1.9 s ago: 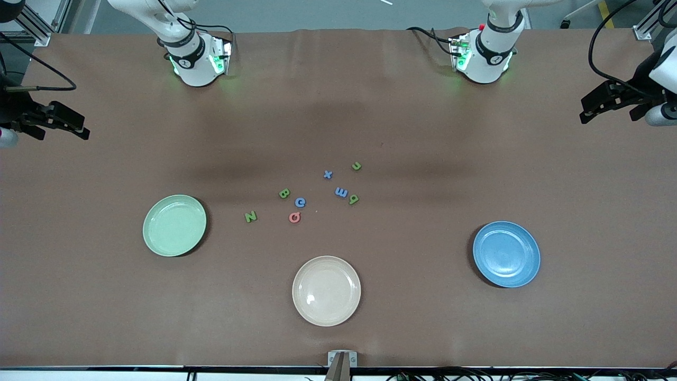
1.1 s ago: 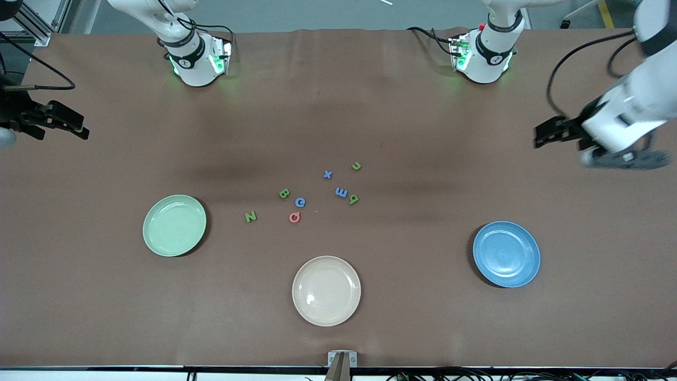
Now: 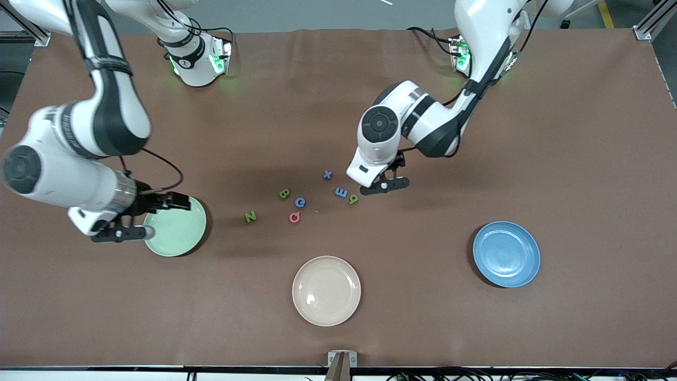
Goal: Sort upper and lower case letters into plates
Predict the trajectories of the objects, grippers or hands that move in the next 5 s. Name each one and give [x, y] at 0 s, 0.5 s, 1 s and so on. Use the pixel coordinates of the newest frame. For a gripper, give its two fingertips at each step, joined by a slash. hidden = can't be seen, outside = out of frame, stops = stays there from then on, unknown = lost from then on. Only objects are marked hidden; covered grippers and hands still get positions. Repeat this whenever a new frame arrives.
green letter N: [251, 217] [251, 217] [251, 217] [251, 217] [251, 217] [251, 217] [251, 217] hidden hidden hidden [183, 219]
robot's left gripper: [361, 175]/[390, 169] [352, 176]/[373, 165] [349, 171]/[366, 159] [351, 168]/[365, 159] [351, 169]/[362, 161] [356, 170]/[361, 166] [398, 197]/[405, 193] [471, 228]/[479, 225] [497, 243]/[505, 241] [492, 248]/[508, 246] [475, 249]/[503, 241]
robot's right gripper: [158, 210]/[189, 207] [198, 219]/[226, 218] [223, 217]/[251, 213] [229, 219]/[255, 215] [240, 220]/[264, 216] [242, 218]/[264, 213] [246, 218]/[258, 216] [238, 221]/[248, 219] [196, 217]/[205, 213] [172, 222]/[180, 216] [177, 221]/[187, 215]

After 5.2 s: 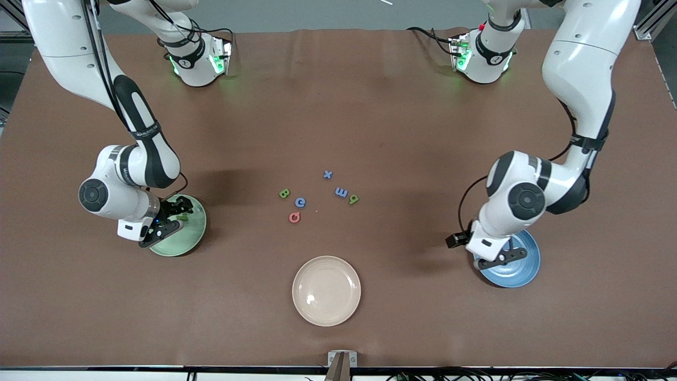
robot's left gripper: [453, 245]/[482, 237] [412, 234]/[439, 224] [370, 215]/[389, 205] [360, 207]/[377, 194] [348, 203]/[364, 190] [346, 207]/[362, 195] [347, 207]/[360, 196] [351, 211]/[359, 205] [414, 246]/[423, 240] [481, 251]/[491, 246] [510, 254]/[523, 249]
robot's right gripper: [172, 222]/[190, 211] [205, 210]/[233, 208] [250, 203]/[277, 211] [274, 211]/[298, 222] [287, 209]/[308, 218] [287, 214]/[304, 221] [291, 216]/[301, 220] [273, 223]/[282, 227] [208, 230]/[219, 231] [169, 224]/[179, 223] [150, 225]/[160, 223]

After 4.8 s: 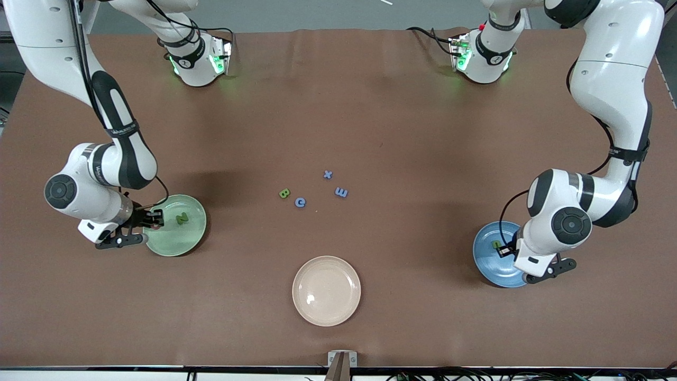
robot's left gripper: [507, 251]/[518, 247] [489, 254]/[514, 245] [407, 233]/[432, 221] [354, 207]/[376, 195] [337, 201]/[356, 190] [334, 199]/[351, 189] [334, 197]/[348, 188] [337, 197]/[347, 191] [340, 197]/[346, 193] [352, 213]/[358, 208] [411, 238]/[418, 233]
robot's right gripper: [150, 225]/[161, 224] [160, 224]/[170, 222] [155, 225]/[178, 220] [200, 213]/[228, 215] [260, 203]/[286, 210] [284, 201]/[304, 205] [290, 201]/[310, 205] [293, 200]/[310, 203] [297, 202]/[308, 204] [286, 207]/[296, 209] [227, 224]/[238, 225]

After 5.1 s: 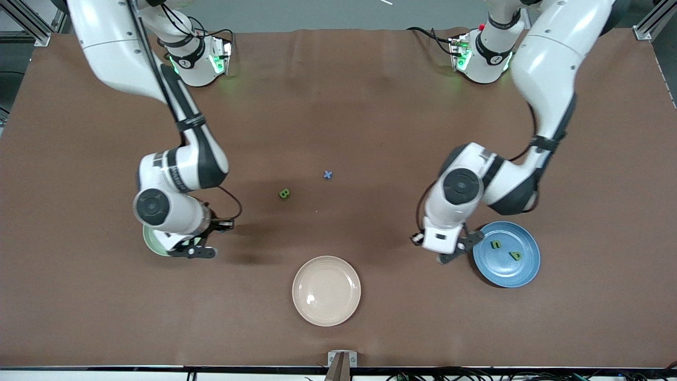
green letter B: [285, 194] [285, 194] [285, 194] [285, 194] [285, 194] hidden [285, 194] [285, 194] [284, 194] [279, 196] [257, 203]
robot's left gripper: [425, 241]/[432, 236] [487, 242]/[495, 239] [510, 248]/[520, 245] [489, 249]/[516, 240] [412, 220]/[439, 209] [363, 193]/[387, 180] [340, 181]/[360, 166] [327, 177]/[344, 164] [325, 179]/[339, 168] [323, 178]/[337, 168] [322, 180]/[334, 172]
robot's right gripper: [217, 227]/[227, 227] [177, 231]/[187, 231] [184, 229]/[193, 227] [177, 227]/[201, 224] [220, 209]/[248, 213] [263, 192]/[289, 200] [274, 186]/[295, 193] [275, 188]/[295, 195] [278, 189]/[293, 194] [280, 191]/[287, 193] [249, 202]/[256, 204]

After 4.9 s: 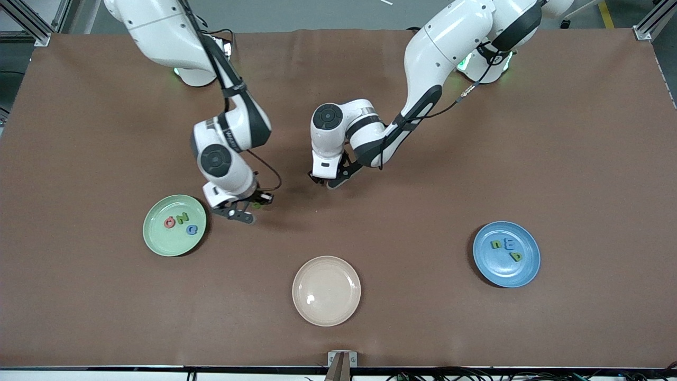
green letter B: [257, 203] hidden hidden [176, 237] stops
robot's left gripper: [322, 180]/[334, 171] [323, 179]/[331, 174] [340, 205]/[347, 199] [397, 236]/[406, 230] [469, 241]/[479, 236] [494, 252]/[504, 248] [496, 263]/[522, 254] [525, 255]/[559, 246] [559, 203]/[601, 196] [584, 139]/[627, 135] [570, 119]/[613, 117]
robot's right gripper: [254, 200]/[261, 202] [190, 221]/[198, 221] [171, 234]/[179, 233] [174, 236]/[181, 235] [165, 236]/[183, 235] [140, 227]/[170, 225] [83, 200]/[120, 198] [62, 199]/[100, 199] [65, 195]/[103, 194] [44, 180]/[83, 181] [51, 161]/[92, 160]

